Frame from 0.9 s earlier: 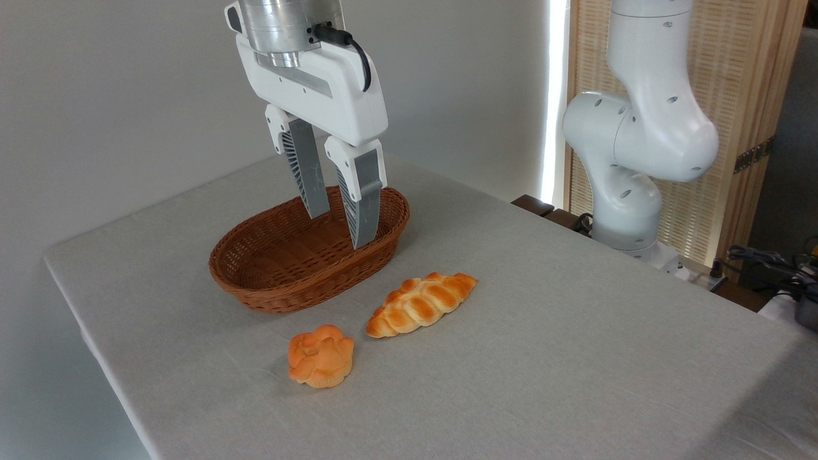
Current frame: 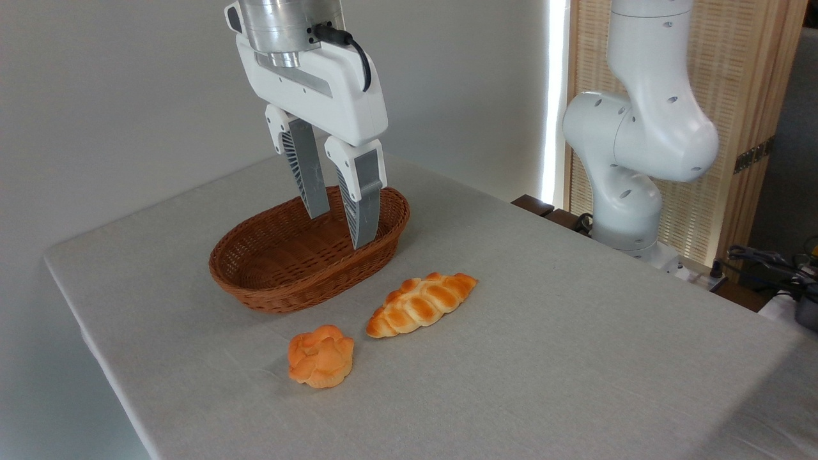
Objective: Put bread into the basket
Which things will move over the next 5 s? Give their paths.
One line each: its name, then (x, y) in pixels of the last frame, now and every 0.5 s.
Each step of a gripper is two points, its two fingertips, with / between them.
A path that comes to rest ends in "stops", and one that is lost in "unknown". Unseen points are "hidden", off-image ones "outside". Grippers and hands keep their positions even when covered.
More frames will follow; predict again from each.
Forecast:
white gripper with grey fingers: (320, 215)/(363, 245) (320, 215)/(363, 245) (320, 215)/(363, 246) (319, 217)/(363, 248) (319, 219)/(362, 250) (305, 249)/(344, 282) (300, 297)/(334, 333) (303, 330)/(335, 366) (305, 335)/(339, 374) (312, 344)/(336, 371) (305, 338)/(327, 362)

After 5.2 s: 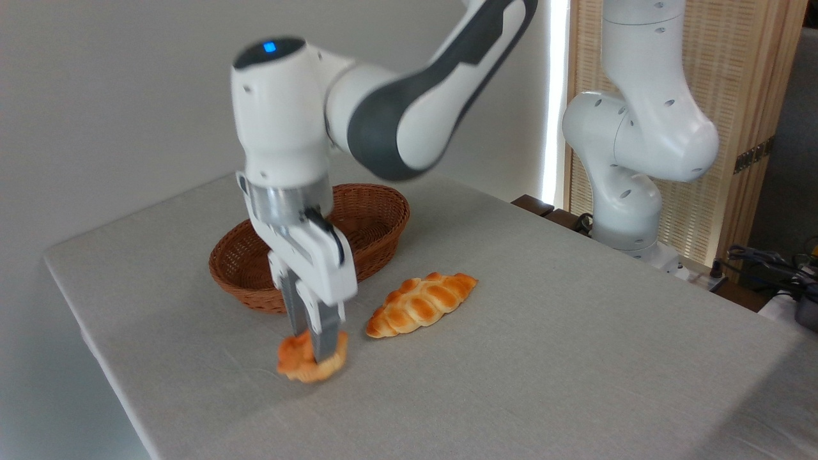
round orange bread roll: (312, 353) (297, 316) (281, 280) (275, 261) (281, 268) stops
white gripper with grey fingers: (302, 336)/(323, 359) (288, 302)/(307, 322) (274, 268)/(290, 285) (266, 245)/(282, 263) (266, 239)/(286, 262) (269, 229)/(292, 258) (272, 217)/(301, 249) (281, 211)/(319, 244) (309, 207)/(354, 240) (321, 211)/(368, 242) (321, 212)/(366, 242)

